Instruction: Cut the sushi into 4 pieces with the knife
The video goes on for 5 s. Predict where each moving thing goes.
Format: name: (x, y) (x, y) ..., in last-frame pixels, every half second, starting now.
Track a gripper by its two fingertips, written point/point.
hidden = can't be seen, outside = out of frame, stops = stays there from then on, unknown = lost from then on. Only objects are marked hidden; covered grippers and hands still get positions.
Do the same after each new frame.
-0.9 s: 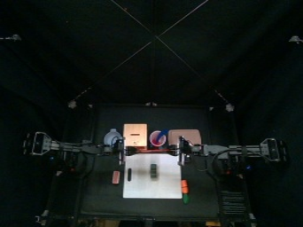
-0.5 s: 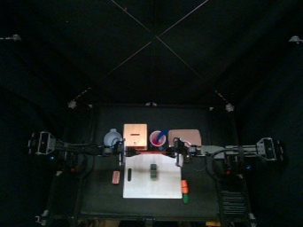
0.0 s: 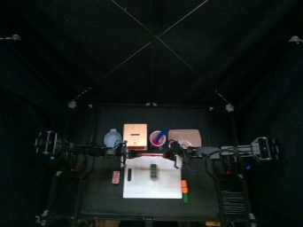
red knife: (151, 154) (152, 161) (153, 162) (154, 164) (154, 165) (154, 165) (154, 166) (154, 167) (154, 167) (154, 165) (154, 171)
robot's left gripper: (139, 155)/(139, 155) (140, 159)/(140, 160) (143, 162)/(143, 163) (144, 164)/(144, 165) (144, 164)/(143, 165) (144, 165)/(144, 166) (144, 165)/(144, 166) (144, 167)/(144, 168) (145, 165)/(145, 166) (144, 164)/(144, 164) (143, 172)/(143, 172)
robot's right gripper: (164, 158)/(164, 158) (165, 162)/(165, 161) (166, 164)/(166, 163) (166, 165)/(166, 164) (165, 165)/(165, 164) (165, 166)/(165, 165) (165, 166)/(165, 165) (165, 168)/(165, 167) (165, 166)/(165, 166) (165, 163)/(165, 163) (166, 169)/(165, 168)

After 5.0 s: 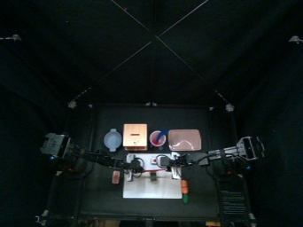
red knife: (154, 171) (155, 172) (155, 173) (155, 170) (154, 167) (155, 167) (155, 171) (156, 174) (156, 175) stops
toy sushi piece: (153, 172) (153, 172) (153, 172) (153, 169) (152, 166) stops
robot's left gripper: (143, 172)/(143, 172) (143, 174)/(143, 174) (144, 175)/(143, 175) (143, 175)/(143, 175) (144, 168)/(144, 168) (142, 164)/(142, 165) (141, 172)/(141, 172) (143, 176)/(143, 176) stops

